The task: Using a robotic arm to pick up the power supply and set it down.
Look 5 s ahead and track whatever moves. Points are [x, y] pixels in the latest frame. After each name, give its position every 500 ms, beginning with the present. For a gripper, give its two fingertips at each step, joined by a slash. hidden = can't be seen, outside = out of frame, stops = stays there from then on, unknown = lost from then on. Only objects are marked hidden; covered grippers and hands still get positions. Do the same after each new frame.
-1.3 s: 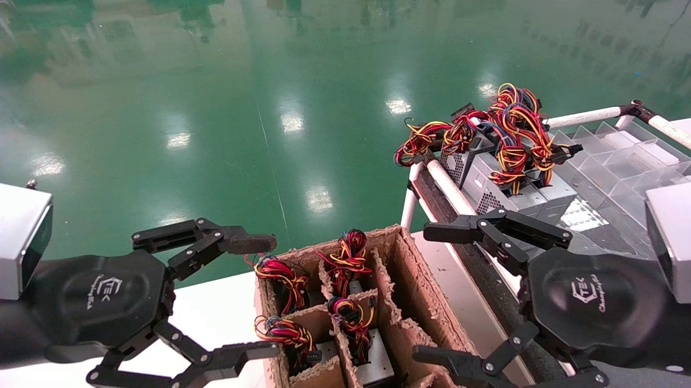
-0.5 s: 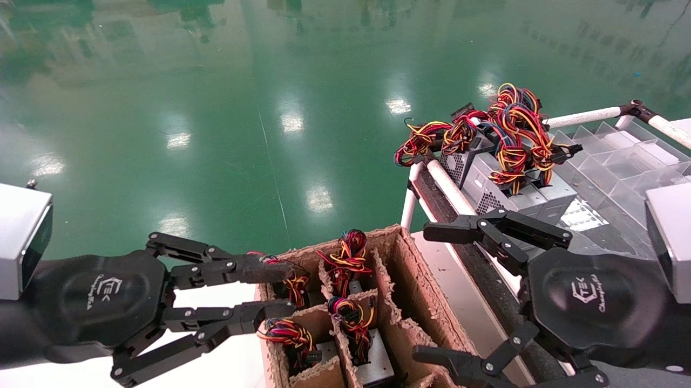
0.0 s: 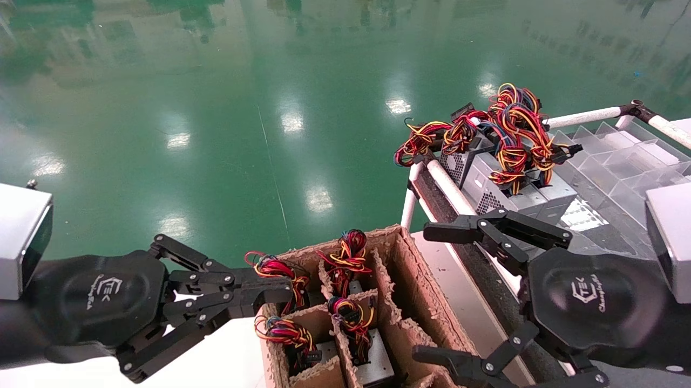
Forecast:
grey power supply with colored cables: [365, 354] [365, 354] [365, 354] [365, 354] [365, 354] [365, 354] [365, 354] [364, 350] [369, 332] [385, 290] [456, 172]
robot's left gripper: [281, 261]/[281, 250] [281, 259]/[281, 251] [278, 274]/[279, 238] [268, 299]/[270, 218] [258, 314]/[262, 208] stops
robot's right gripper: [420, 355]/[423, 261] [420, 355]/[423, 261] [421, 331]/[431, 259] [381, 329]/[395, 277] [338, 333]/[353, 287] [332, 339]/[344, 299] [334, 331]/[341, 307] [337, 320]/[340, 312] [345, 288]/[347, 283] [388, 208]/[389, 203] [484, 74]/[487, 70]

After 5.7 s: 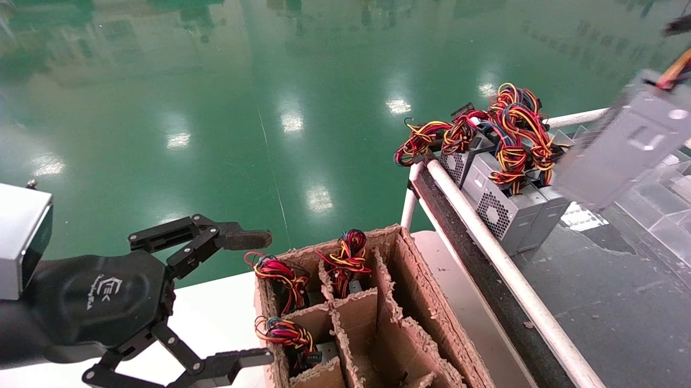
grey power supply with colored cables: [623, 138] [676, 211] [602, 217] [607, 201] [606, 205] [586, 216] [583, 208] [577, 191] [568, 189] stops
robot's right gripper: outside outside [688, 117]/outside [655, 115]/[660, 113] [656, 122]/[661, 120] [635, 129]/[639, 126] [618, 118]/[623, 116] [599, 110]/[603, 108] [578, 112]/[582, 110] [572, 117]/[577, 114] [582, 99]/[595, 92]

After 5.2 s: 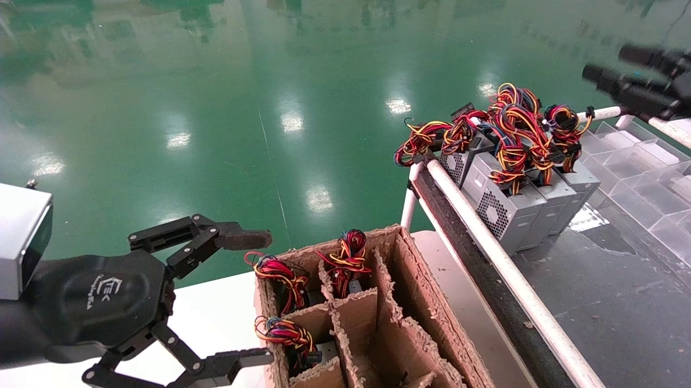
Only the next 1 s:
robot's right gripper: [589, 75]/[609, 63] [581, 53]/[613, 27] [531, 105]/[560, 67]

